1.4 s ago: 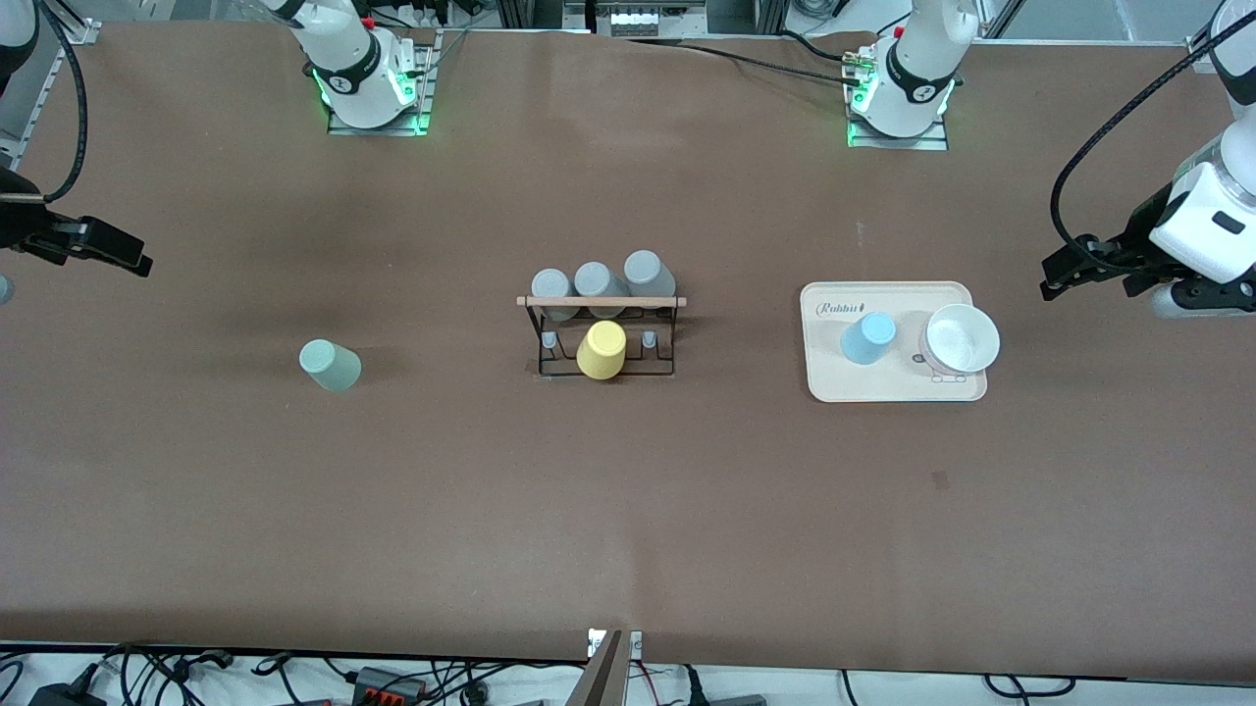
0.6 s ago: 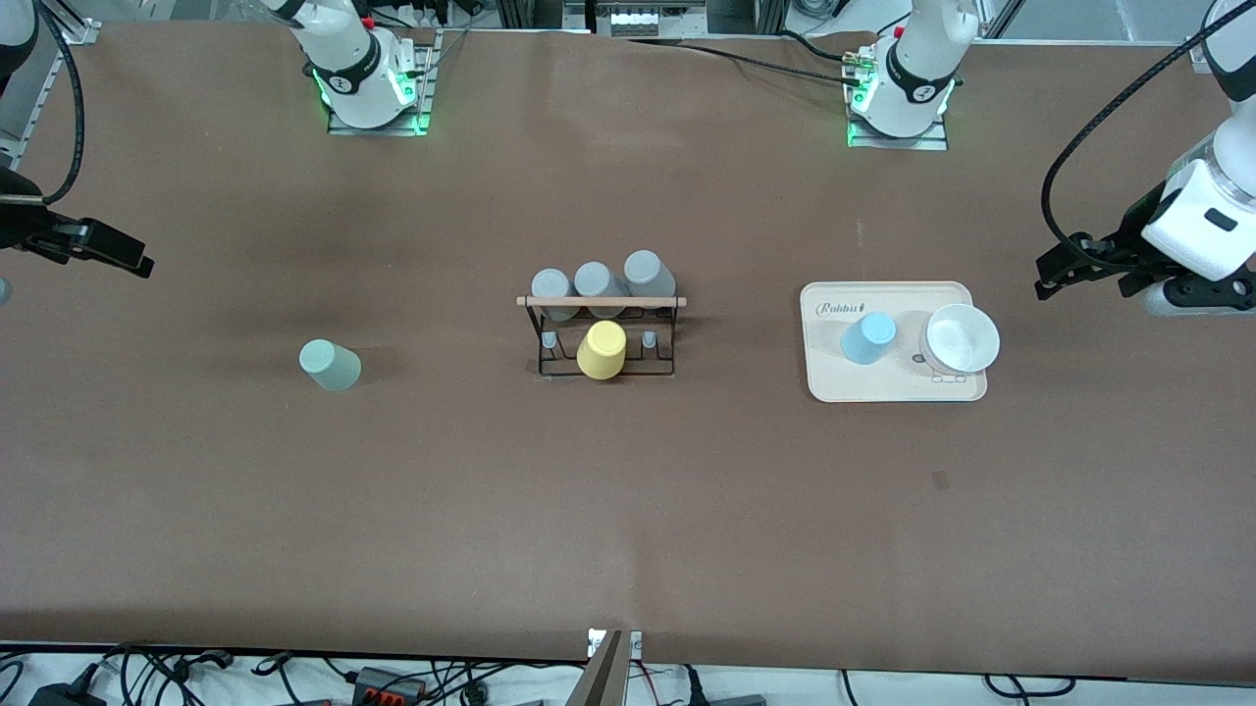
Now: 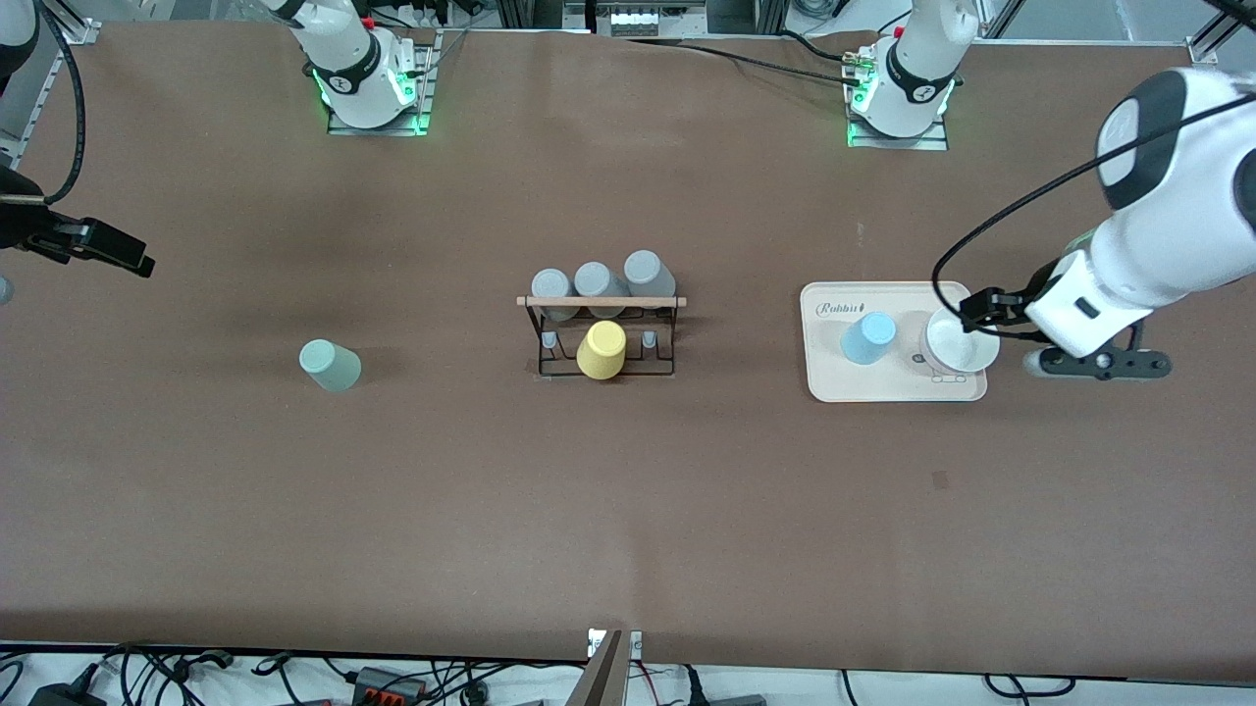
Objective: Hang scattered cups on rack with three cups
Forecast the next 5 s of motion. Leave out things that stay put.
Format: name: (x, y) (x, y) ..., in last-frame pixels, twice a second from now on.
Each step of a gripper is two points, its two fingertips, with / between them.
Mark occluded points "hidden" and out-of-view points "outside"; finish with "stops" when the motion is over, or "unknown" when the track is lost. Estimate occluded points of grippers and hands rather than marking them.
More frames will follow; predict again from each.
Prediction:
light blue cup: (867, 337) (867, 337) (867, 337) (867, 337) (867, 337) (867, 337) (870, 344) (874, 365) (810, 366) (734, 347) hidden
robot's left gripper: (966, 325)/(1036, 327) (917, 336)/(981, 341) (873, 354)/(928, 359) (850, 334)/(902, 339) (850, 329)/(902, 333) (849, 324)/(898, 328) (856, 326)/(890, 329) (871, 347)/(910, 349) (804, 346)/(846, 354) (705, 311)/(746, 326) (660, 309)/(700, 327)
robot's right gripper: (73, 257)/(148, 270) (82, 248)/(156, 261) (87, 246)/(160, 259) (87, 244)/(160, 257) (88, 247)/(161, 259) (92, 247)/(166, 259) (94, 245)/(167, 257) (97, 245)/(170, 256) (111, 240)/(183, 251) (152, 259)/(218, 269) (223, 329)/(283, 327)

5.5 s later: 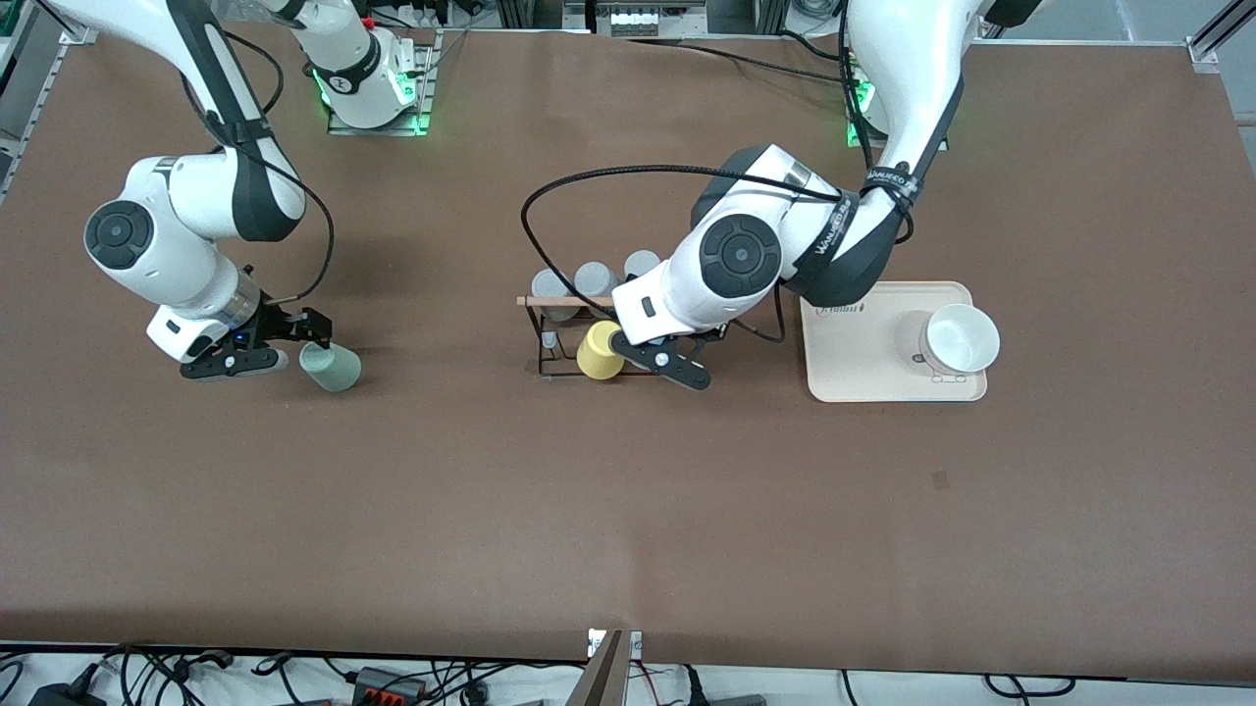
mint green cup: (330, 365) (330, 365) (330, 365) (330, 365) (326, 363) (317, 359) (307, 355) (350, 344) (443, 327) (531, 319) (543, 327)
robot's left gripper: (641, 309)/(679, 327) (639, 302)/(676, 320) (648, 308)/(685, 326) (646, 308)/(681, 326) (638, 315)/(673, 333) (627, 317)/(677, 342) (711, 335)/(773, 357) (920, 391)/(995, 394) (1038, 364)/(1118, 357) (1086, 314)/(1170, 311) (1054, 314)/(1132, 311)
robot's right gripper: (268, 352)/(323, 345) (278, 359)/(331, 352) (288, 360)/(339, 355) (289, 360)/(340, 355) (294, 362)/(337, 358) (298, 363)/(333, 360) (283, 365)/(320, 362) (301, 322)/(343, 325) (420, 309)/(463, 315) (508, 301)/(550, 305) (513, 312)/(555, 317)

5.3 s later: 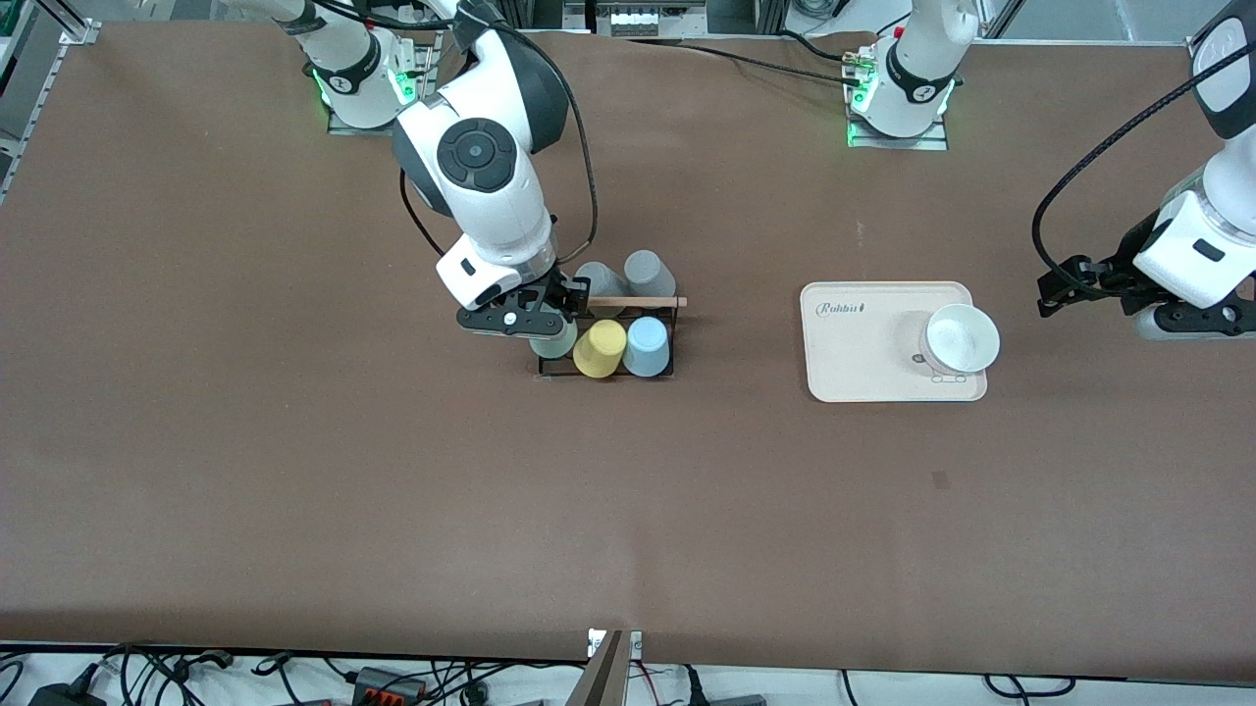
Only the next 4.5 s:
robot's left gripper: (1043, 310)/(1120, 308) (1056, 303)/(1136, 301) (1053, 297)/(1132, 295) (1053, 296)/(1132, 294) (1053, 289)/(1134, 291) (1058, 289)/(1139, 292) stops
robot's right gripper: (526, 314)/(567, 318) (530, 317)/(570, 320) (535, 322)/(575, 326) (535, 325)/(574, 328) (523, 319)/(580, 324) (494, 320)/(555, 326) (377, 320)/(442, 332) (115, 295)/(182, 317) (66, 248)/(137, 272) (87, 265)/(161, 279)

